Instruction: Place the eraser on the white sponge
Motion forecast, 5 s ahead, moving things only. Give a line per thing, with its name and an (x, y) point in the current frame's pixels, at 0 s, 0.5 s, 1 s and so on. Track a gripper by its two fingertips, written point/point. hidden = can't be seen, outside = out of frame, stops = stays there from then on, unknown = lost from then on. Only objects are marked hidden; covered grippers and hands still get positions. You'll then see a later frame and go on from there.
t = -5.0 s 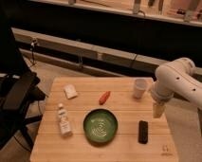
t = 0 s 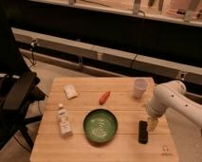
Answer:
robot's right gripper: (149, 130)/(143, 109) (148, 131)/(143, 110) (147, 132)/(142, 111) (146, 133)/(142, 112) (145, 134)/(141, 113) (144, 134)/(140, 113) (149, 139)/(140, 117) (151, 142)/(137, 122) (151, 141)/(137, 121) (148, 138)/(138, 124) (150, 140)/(137, 121)

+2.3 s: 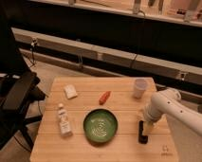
black rectangular eraser: (143, 132) (143, 132) (143, 132) (143, 131) (143, 131) (143, 131) (142, 130) (141, 128) (141, 127) (140, 125) (139, 123)
robot's right gripper: (144, 134)/(140, 113) (146, 136)/(140, 115) (151, 141)/(139, 121) (151, 142)/(137, 123) (150, 140)/(137, 123) (150, 140)/(137, 122) (148, 137)/(139, 124) (145, 133)/(140, 126) (145, 131)/(141, 126) (144, 130)/(141, 125) (144, 128)/(140, 124)

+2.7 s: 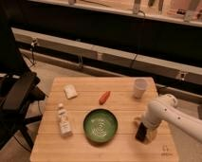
black rectangular eraser: (143, 131) (142, 129) (141, 128) (140, 126) (140, 124) (139, 123) (138, 121) (137, 120) (136, 118) (136, 116) (135, 115)
robot's right gripper: (150, 140)/(137, 121) (147, 135)/(140, 126) (145, 132)/(141, 127) (144, 131)/(140, 126) (144, 129)/(140, 124) (144, 127)/(140, 123) (143, 125)/(139, 121) (143, 123)/(138, 119) (142, 122)/(138, 117) (140, 120)/(136, 116) (138, 117)/(133, 113)

